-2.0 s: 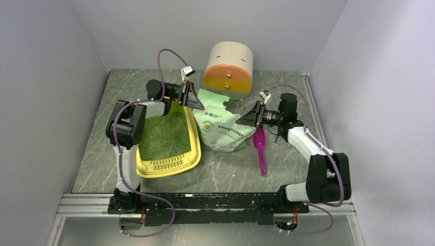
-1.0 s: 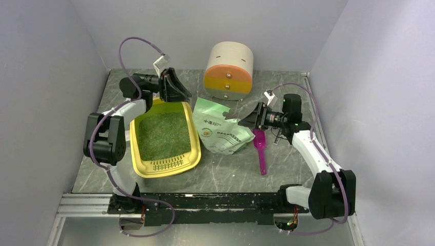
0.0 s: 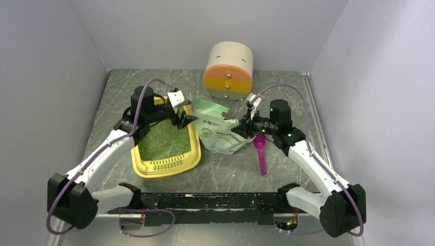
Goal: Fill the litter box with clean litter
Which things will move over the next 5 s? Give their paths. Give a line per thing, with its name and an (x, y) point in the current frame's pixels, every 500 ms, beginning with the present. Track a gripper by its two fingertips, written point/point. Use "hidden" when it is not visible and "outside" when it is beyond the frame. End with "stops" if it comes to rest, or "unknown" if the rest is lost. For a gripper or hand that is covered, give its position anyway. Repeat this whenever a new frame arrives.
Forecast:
robot's left gripper: (191, 102)/(197, 116) (198, 110)/(202, 124) (204, 121)/(204, 121) (201, 111)/(201, 111) (201, 109)/(201, 109) (199, 106)/(199, 106) (199, 104)/(200, 105) (199, 103)/(203, 113) (205, 110)/(205, 111) (199, 112)/(199, 112) (198, 117)/(198, 117)
robot's right gripper: (231, 129)/(234, 125) (230, 131)/(231, 130) (228, 135)/(228, 135) (230, 138)/(230, 136) (234, 153)/(242, 138) (237, 136)/(237, 136) (238, 137)/(238, 137) (237, 140)/(237, 140) (239, 141)/(239, 141) (240, 141)/(240, 141) (250, 128)/(258, 126)

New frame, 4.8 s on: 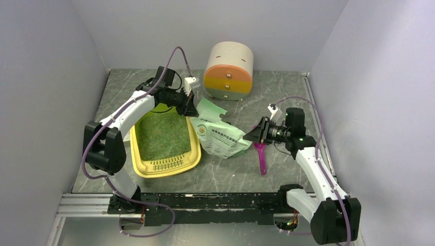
robot's left gripper: (198, 115)/(198, 115) (197, 117)/(197, 117) (197, 117)/(197, 117) (197, 117)/(197, 117) (197, 117)/(197, 117) (192, 105)/(198, 113) (213, 108)/(213, 124) (225, 127)/(221, 139) (223, 134)/(223, 134) (219, 132)/(219, 132) (215, 130)/(215, 130)
robot's right gripper: (243, 137)/(246, 138) (252, 127)/(262, 118) (218, 142)/(225, 128) (221, 140)/(228, 128) (224, 139)/(225, 136) (228, 136)/(228, 136) (228, 134)/(229, 134) (229, 135)/(229, 135) (234, 139)/(239, 130) (230, 144)/(233, 137) (232, 141)/(232, 140)

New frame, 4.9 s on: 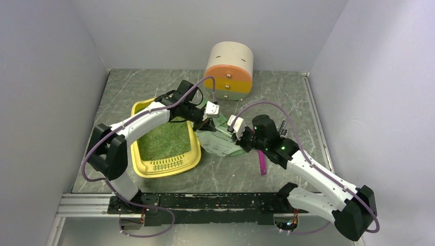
black and white bag clip: (280, 133) hidden hidden hidden hidden hidden (280, 133) (280, 131) (281, 129) (281, 118) (277, 107)
robot's left gripper: (216, 130)/(216, 130) (220, 126)/(217, 135) (220, 133)/(220, 134) (220, 132)/(220, 133) (220, 127)/(218, 137) (224, 116)/(222, 130) (225, 114)/(223, 129) (224, 112)/(221, 133) (223, 111)/(220, 133) (213, 96)/(217, 113) (208, 91)/(217, 102)
robot's right gripper: (233, 140)/(233, 139) (234, 139)/(234, 139) (236, 138)/(240, 132) (258, 112)/(276, 114) (283, 126)/(297, 139) (280, 129)/(292, 141) (282, 131)/(291, 140) (282, 131)/(288, 136) (283, 130)/(284, 131) (292, 113)/(292, 113) (280, 110)/(281, 110)

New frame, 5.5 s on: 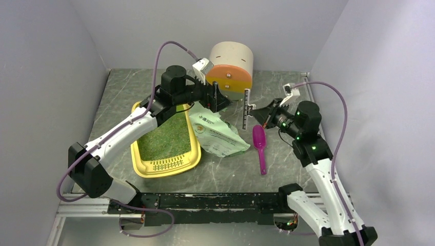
black and white bag clip: (246, 109) (231, 117) (228, 114) (227, 112) stops
robot's left gripper: (220, 92)/(232, 102) (225, 93)/(235, 99) (227, 99)/(233, 101) (230, 101)/(232, 102) (230, 101)/(232, 102) (230, 102)/(233, 103) (231, 102)/(233, 103) (231, 102)/(233, 104) (231, 102)/(233, 103) (219, 97)/(232, 104) (223, 99)/(231, 103)
robot's right gripper: (252, 111)/(252, 111) (235, 117)/(235, 117) (232, 114)/(232, 114) (228, 115)/(234, 113) (225, 114)/(236, 112) (229, 113)/(233, 112) stops

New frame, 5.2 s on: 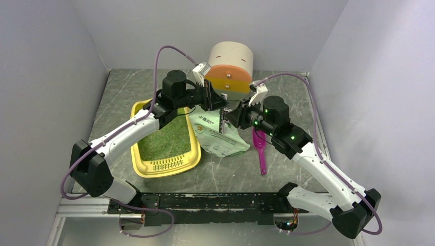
black and white bag clip: (224, 113) (223, 114) (223, 114) (223, 114) (226, 111) (238, 109) (242, 122) (242, 133) (243, 138) (241, 139) (239, 137)
robot's left gripper: (228, 102)/(229, 103) (227, 103)/(228, 104) (227, 103)/(229, 104) (227, 103)/(229, 103) (218, 97)/(229, 102) (208, 108)/(212, 129) (217, 121)/(213, 141) (218, 125)/(216, 136) (215, 130)/(215, 131) stops
robot's right gripper: (226, 114)/(229, 113) (224, 114)/(232, 112) (225, 114)/(232, 112) (225, 114)/(230, 113) (230, 113)/(230, 112) (246, 107)/(246, 107) (247, 123)/(247, 122) (247, 131)/(247, 130) (245, 137)/(246, 136) stops

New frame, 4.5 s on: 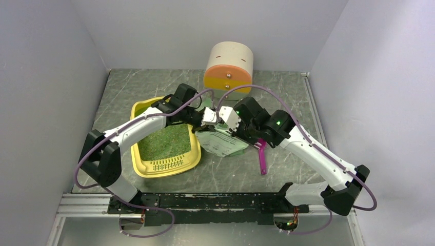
black and white bag clip: (241, 139) (239, 137) (237, 138) (235, 138) (232, 139) (231, 139) stops
robot's left gripper: (215, 130)/(215, 131) (216, 130)/(216, 131) (215, 131)/(215, 131) (215, 132)/(215, 132) (214, 132)/(214, 132) (215, 131)/(215, 131) (214, 124)/(212, 132) (209, 123)/(208, 132) (209, 128)/(209, 129) stops
robot's right gripper: (245, 136)/(246, 135) (246, 135)/(246, 134) (243, 136)/(243, 136) (242, 137)/(242, 136) (237, 137)/(237, 136) (234, 138)/(235, 134) (232, 143)/(238, 130) (232, 141)/(238, 128) (232, 141)/(238, 128) (234, 134)/(236, 131) (229, 133)/(231, 129)

